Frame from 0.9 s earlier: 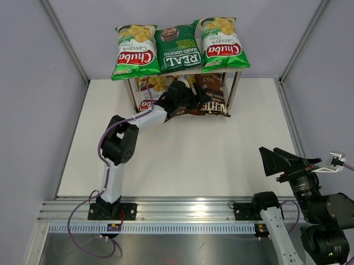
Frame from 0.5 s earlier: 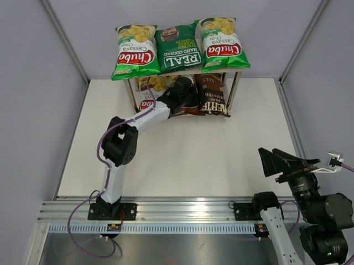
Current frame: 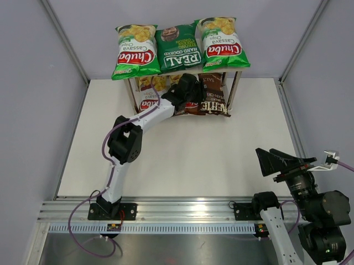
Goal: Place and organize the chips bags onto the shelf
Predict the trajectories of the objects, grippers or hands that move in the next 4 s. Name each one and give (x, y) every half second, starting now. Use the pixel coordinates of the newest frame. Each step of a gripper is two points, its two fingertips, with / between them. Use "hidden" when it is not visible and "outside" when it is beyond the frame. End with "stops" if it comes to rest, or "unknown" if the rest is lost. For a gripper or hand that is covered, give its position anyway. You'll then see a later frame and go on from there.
robot's left gripper: (199, 95)/(206, 95) (201, 92)/(205, 92) (200, 92)/(204, 92) (196, 93)/(202, 93) (188, 100)/(205, 101) (158, 100)/(178, 99) (124, 129)/(146, 127) (103, 141)/(126, 139) (89, 144)/(112, 139)
robot's right gripper: (259, 148)/(272, 148) (255, 147)/(267, 147) (253, 147)/(264, 147) (253, 148)/(265, 148) (251, 147)/(264, 148) (247, 139)/(265, 142) (252, 135)/(272, 139) (255, 136)/(278, 139) (254, 139)/(277, 141)

